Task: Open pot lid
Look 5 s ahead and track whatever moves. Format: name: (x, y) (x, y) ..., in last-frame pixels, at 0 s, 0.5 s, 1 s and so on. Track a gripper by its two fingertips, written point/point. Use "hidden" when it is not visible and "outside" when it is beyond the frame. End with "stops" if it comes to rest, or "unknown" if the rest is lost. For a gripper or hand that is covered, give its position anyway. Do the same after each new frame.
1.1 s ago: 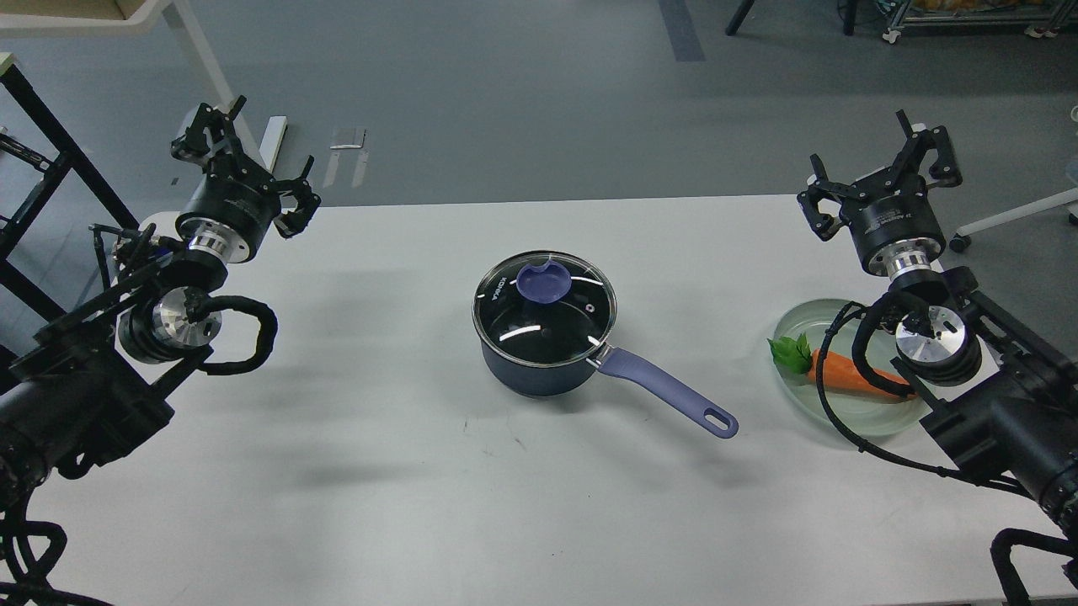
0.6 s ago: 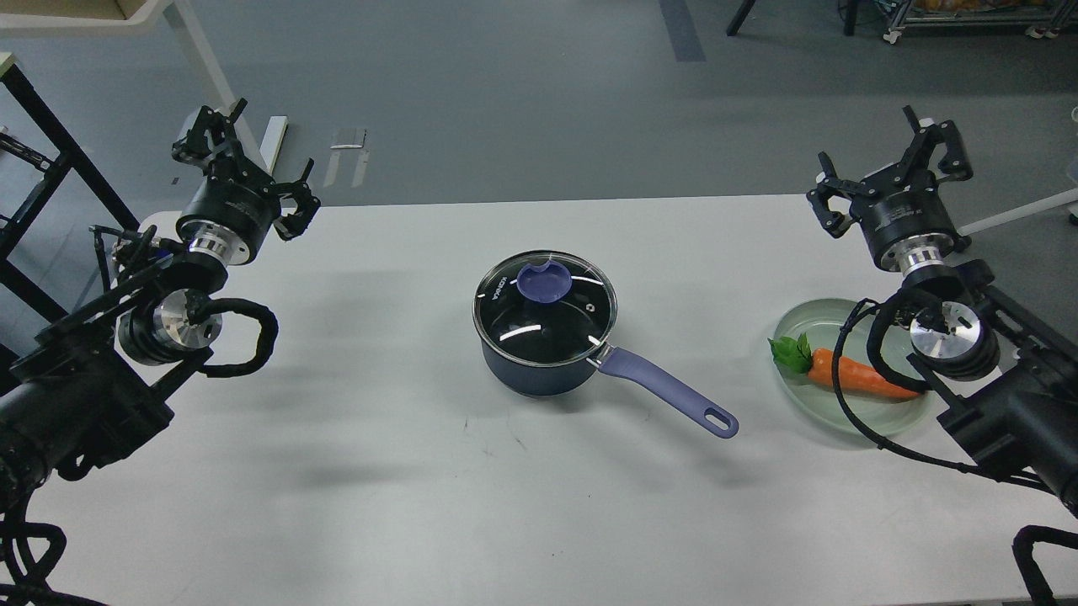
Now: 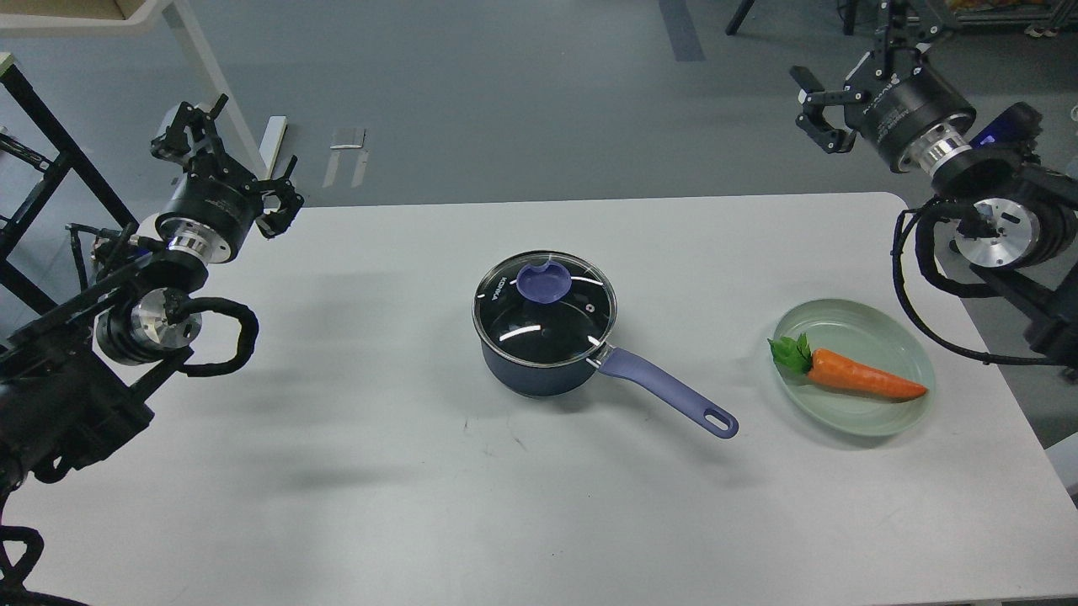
robot's left gripper: (221, 96)/(286, 151) (249, 94)/(311, 151) (243, 73)/(304, 134) (248, 71)/(306, 134) (247, 66)/(305, 129) (238, 64)/(296, 128) (256, 56)/(309, 123) (456, 63)/(444, 115) (584, 272)/(540, 233) (573, 290)/(532, 242) (569, 309)/(531, 260)
robot's right gripper: outside/(795, 59) (667, 55)/(685, 127) (585, 333)/(640, 315) (644, 420)/(681, 376) (657, 423)/(682, 393) (664, 414)/(683, 391) (673, 406)/(683, 396) (674, 409)/(683, 399) (672, 411)/(682, 401) stops

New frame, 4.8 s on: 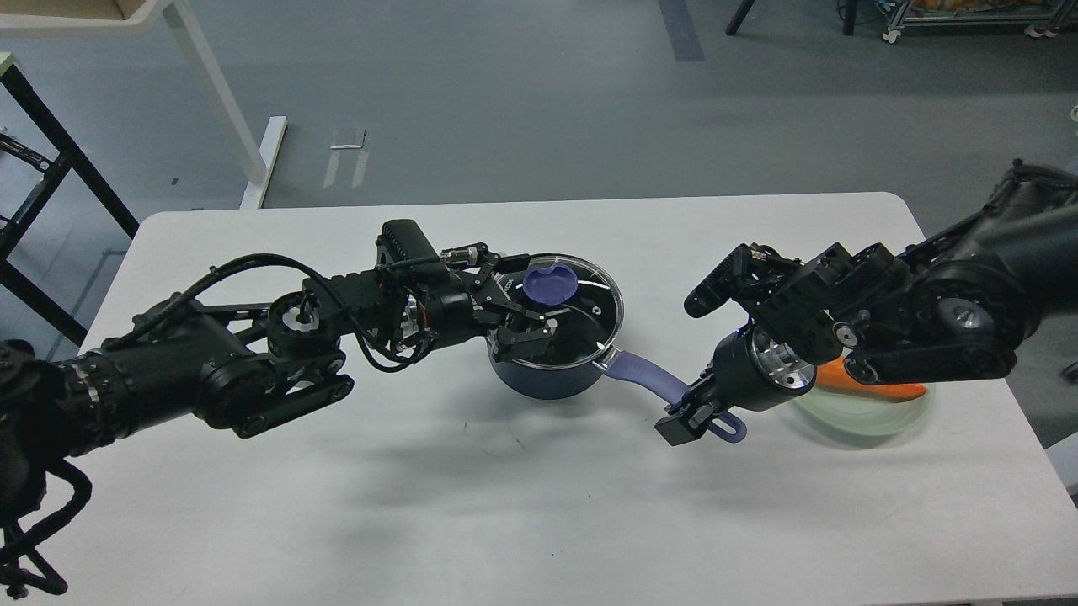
glass lid with purple knob: (552, 311) (554, 311) (559, 313) (445, 334) (329, 354) (272, 369) stops
robot's left gripper: (568, 311)/(530, 261) (573, 305)/(543, 266) (574, 296)/(554, 270) (410, 208)/(385, 187) (283, 317)/(257, 299) (279, 351)/(253, 332) (280, 356)/(239, 328) (250, 285)/(193, 273) (213, 130)/(185, 171) (236, 75)/(248, 138) (260, 48)/(305, 115)
robot's right gripper: (671, 417)/(680, 407) (669, 421)/(679, 410) (670, 419)/(680, 408) (669, 420)/(678, 410) (670, 418)/(680, 407) (670, 417)/(680, 407) (663, 419)/(678, 403) (639, 406)/(681, 366) (618, 236)/(671, 221) outside/(745, 44) outside/(832, 1)

